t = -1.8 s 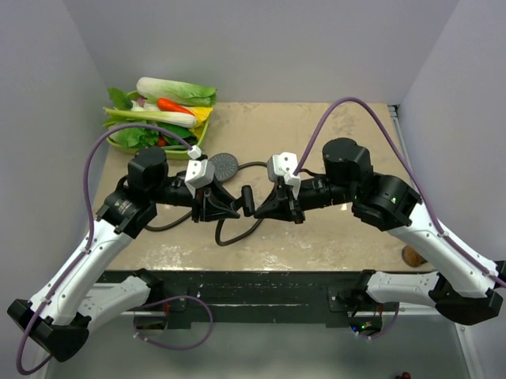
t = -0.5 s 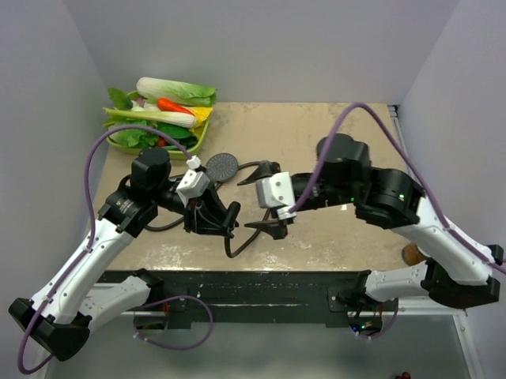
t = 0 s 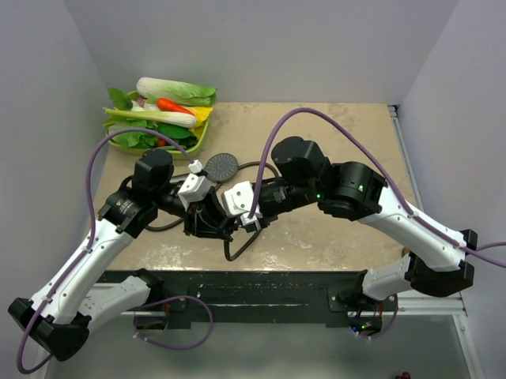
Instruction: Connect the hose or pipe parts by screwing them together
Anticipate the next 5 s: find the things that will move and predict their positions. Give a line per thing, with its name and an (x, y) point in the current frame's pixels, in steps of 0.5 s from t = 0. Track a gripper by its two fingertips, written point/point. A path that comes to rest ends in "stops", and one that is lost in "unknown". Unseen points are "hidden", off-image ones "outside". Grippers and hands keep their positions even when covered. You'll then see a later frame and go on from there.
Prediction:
black T-shaped fitting: (231, 219) (231, 222) (241, 220) (241, 214) (241, 215) (252, 216) (257, 225) (256, 227) (255, 227) (254, 227) (251, 229)
robot's left gripper: (237, 228)/(234, 236) (233, 229)/(231, 237) (230, 214)/(230, 222) (226, 213)/(226, 222) (222, 209)/(222, 219) (234, 210)/(233, 219) (240, 218)/(238, 226) (238, 222)/(235, 230) stops
robot's right gripper: (231, 223)/(226, 207) (232, 225)/(230, 216) (244, 230)/(246, 223) (241, 224)/(243, 221) (230, 213)/(236, 215) (260, 240)/(271, 205) (266, 236)/(276, 203) (254, 239)/(259, 208) (248, 241)/(249, 227) (252, 241)/(255, 213) (247, 232)/(248, 216)

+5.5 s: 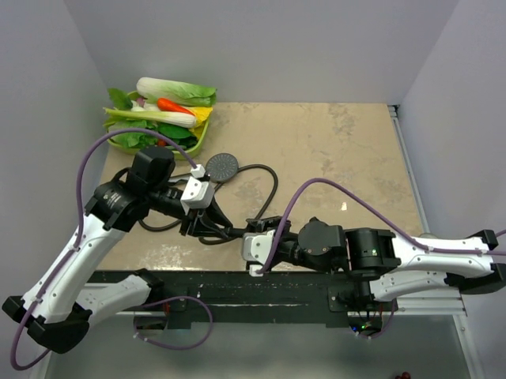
black T-shaped fitting: (247, 232) (247, 239) (250, 228) (249, 229) (247, 229) (248, 230) (252, 229) (249, 227) (246, 225) (244, 221) (255, 204)
robot's left gripper: (233, 226)/(230, 235) (231, 224)/(230, 231) (231, 227)/(231, 227) (240, 215)/(230, 249) (243, 221)/(237, 240) (242, 227)/(239, 236) (243, 228)/(240, 237) (242, 227)/(240, 236) (237, 222)/(235, 232) (231, 212)/(230, 222) (228, 177)/(234, 213)
robot's right gripper: (243, 239)/(246, 221) (239, 239)/(240, 232) (246, 229)/(248, 222) (245, 226)/(247, 218) (240, 229)/(241, 221) (238, 237)/(243, 215) (252, 243)/(257, 205) (248, 238)/(249, 225) (243, 231)/(244, 222) (236, 223)/(237, 219) (245, 205)/(249, 203)

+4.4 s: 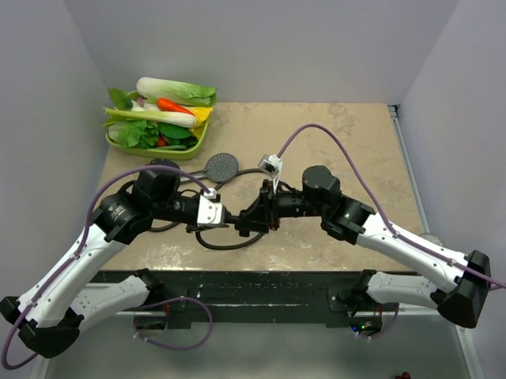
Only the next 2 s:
black T-shaped fitting: (243, 223) (254, 206) (259, 196) (256, 198) (256, 199)
robot's left gripper: (231, 214)/(230, 224) (231, 182)/(234, 218) (202, 166)/(218, 194) (191, 166)/(211, 188) (170, 154)/(194, 169)
robot's right gripper: (235, 225)/(237, 221) (240, 211)/(244, 208) (253, 202)/(258, 201) (251, 186)/(274, 180) (282, 167)/(308, 159)

